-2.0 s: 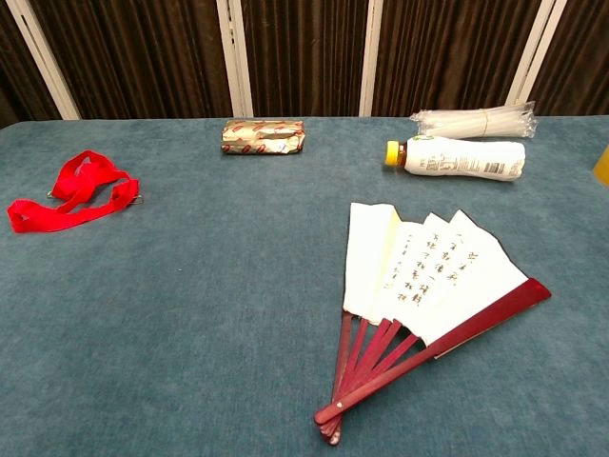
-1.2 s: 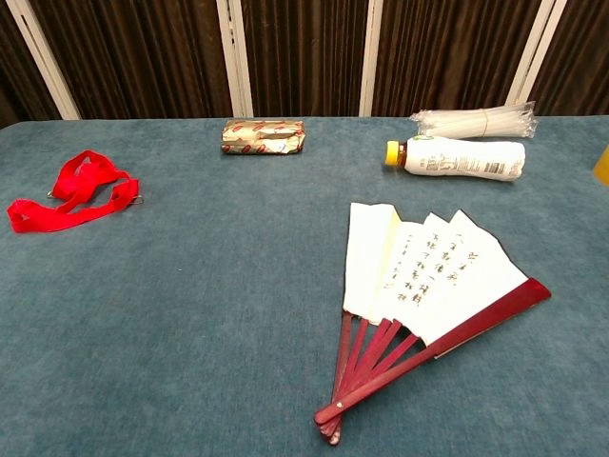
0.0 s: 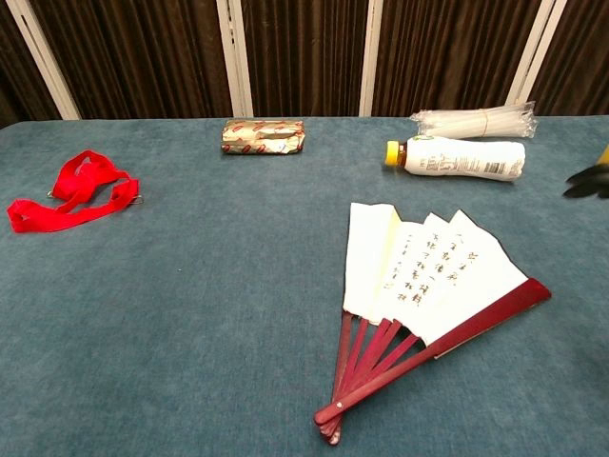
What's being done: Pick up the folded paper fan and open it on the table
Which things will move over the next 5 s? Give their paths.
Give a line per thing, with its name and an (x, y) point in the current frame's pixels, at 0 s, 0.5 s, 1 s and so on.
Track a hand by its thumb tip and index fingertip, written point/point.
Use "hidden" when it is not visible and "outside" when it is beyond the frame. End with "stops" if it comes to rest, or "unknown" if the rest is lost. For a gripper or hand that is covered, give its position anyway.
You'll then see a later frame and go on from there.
paper folding fan with red ribs: (424, 297) (424, 297) (424, 297) (424, 297) (424, 297) (424, 297) (425, 297) (428, 298) (434, 299) (452, 291) (465, 263)
right robot hand: (607, 319)/(564, 194) (593, 385)/(507, 268) (547, 382)/(476, 290) (514, 385)/(455, 307) (489, 385)/(440, 316) (465, 380)/(423, 318) (446, 375)/(418, 326) (429, 366)/(426, 348) (422, 366)/(429, 355) (433, 338)/(459, 344) (463, 287)/(489, 284)

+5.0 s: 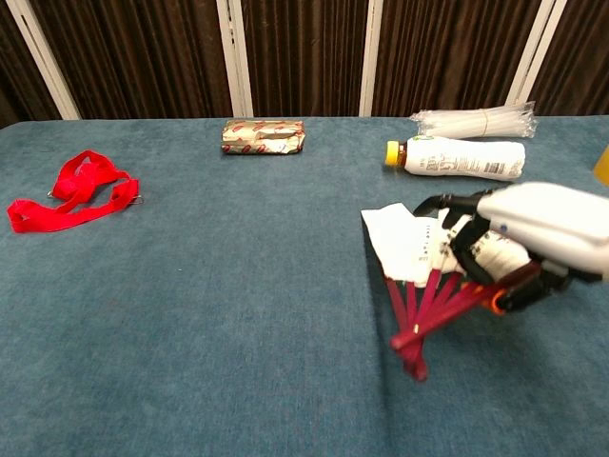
paper folding fan with red ribs: (465, 263) (480, 156) (485, 56) (417, 67) (314, 94) (258, 100) (265, 75) (252, 86) (234, 88) stops
left robot hand: outside outside outside outside outside outside outside (36, 144)/(53, 46) (89, 143)/(89, 55) (134, 116)/(112, 57) (136, 102)/(128, 56)
right robot hand: (463, 287)/(489, 284) (471, 131)/(497, 115) (466, 11)/(487, 0) (368, 2)/(397, 0) (245, 15)/(275, 3) (191, 32)/(219, 13) (194, 0)/(226, 0) (175, 1)/(207, 0) (155, 0)/(188, 0) (150, 0)/(185, 0) (167, 0)/(200, 0)

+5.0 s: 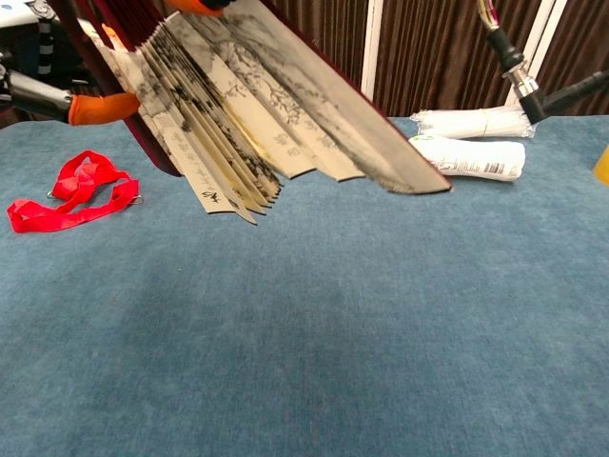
paper folding fan with red ribs: (231, 89) (230, 89) (247, 88) (273, 75) (285, 67) (297, 55) (300, 58) (310, 65) (304, 57) (314, 57) (326, 54)
left robot hand: (136, 102)/(128, 56) (124, 91)/(111, 57) (114, 80)/(96, 50) (118, 54)/(97, 30) (127, 29)/(114, 7) (137, 37)/(129, 15) (166, 49)/(150, 28) (177, 66)/(164, 43) (180, 74)/(167, 51) (161, 75)/(150, 53) (155, 77)/(145, 56)
right robot hand: (167, 0)/(200, 0) (210, 9)/(244, 0) (303, 31)/(334, 6) (375, 49)/(406, 26) (409, 54)/(439, 31) (420, 35)/(449, 14) (422, 40)/(454, 22) (433, 51)/(461, 27) (410, 32)/(442, 14) (434, 39)/(456, 17) (453, 40)/(472, 18)

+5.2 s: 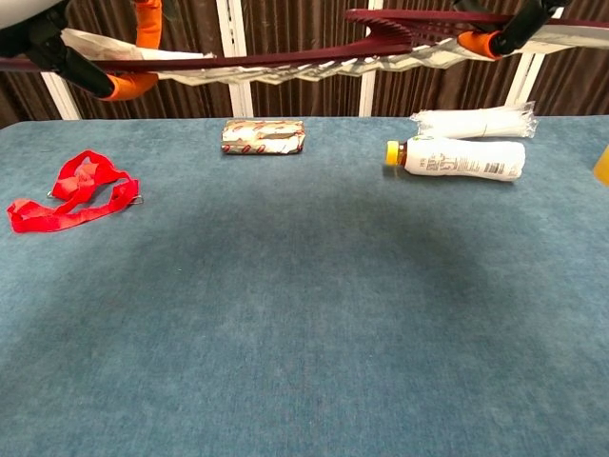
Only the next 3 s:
paper folding fan with red ribs: (331, 52) (352, 83) (379, 131) (407, 203) (418, 231) stops
left robot hand: (155, 78)/(147, 57) (189, 109)/(193, 84) (235, 140)/(246, 111) (225, 166)/(279, 44) (162, 145)/(224, 14) outside outside
right robot hand: (460, 39)/(479, 17) (471, 64)/(484, 41) (488, 122)/(486, 90) (535, 197)/(506, 135) (605, 183)/(525, 122) outside outside

